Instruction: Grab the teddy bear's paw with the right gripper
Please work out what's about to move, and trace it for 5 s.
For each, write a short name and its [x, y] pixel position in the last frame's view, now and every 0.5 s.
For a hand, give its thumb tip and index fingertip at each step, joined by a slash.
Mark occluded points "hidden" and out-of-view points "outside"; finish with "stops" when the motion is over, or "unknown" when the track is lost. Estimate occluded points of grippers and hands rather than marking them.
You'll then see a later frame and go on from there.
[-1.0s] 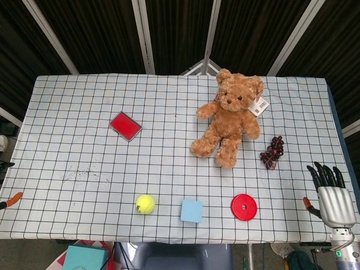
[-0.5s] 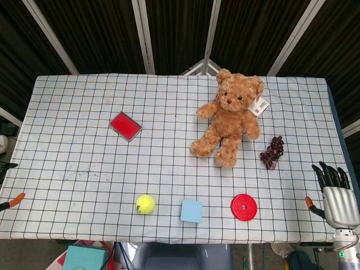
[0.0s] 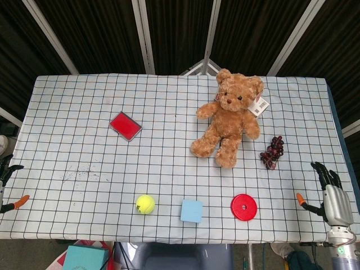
right robot hand: [298, 194]/[311, 164] [276, 173]/[289, 152] [262, 153]/[272, 137] [255, 144]/[264, 129] [251, 138]/[262, 124] [249, 135]/[260, 122] [247, 133]/[256, 124] [250, 134]/[259, 126] [248, 137]/[256, 128] [249, 136]/[258, 127] [253, 135]/[261, 126]

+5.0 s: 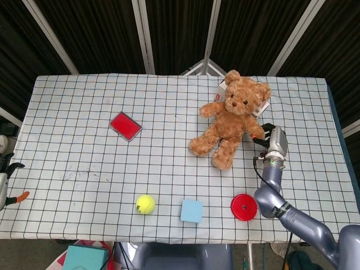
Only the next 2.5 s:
right robot hand: [253, 135]/[261, 126] [253, 141]/[262, 131] [253, 142]/[261, 133] [248, 138]/[257, 124] [242, 144]/[260, 120] [285, 145]/[308, 123]

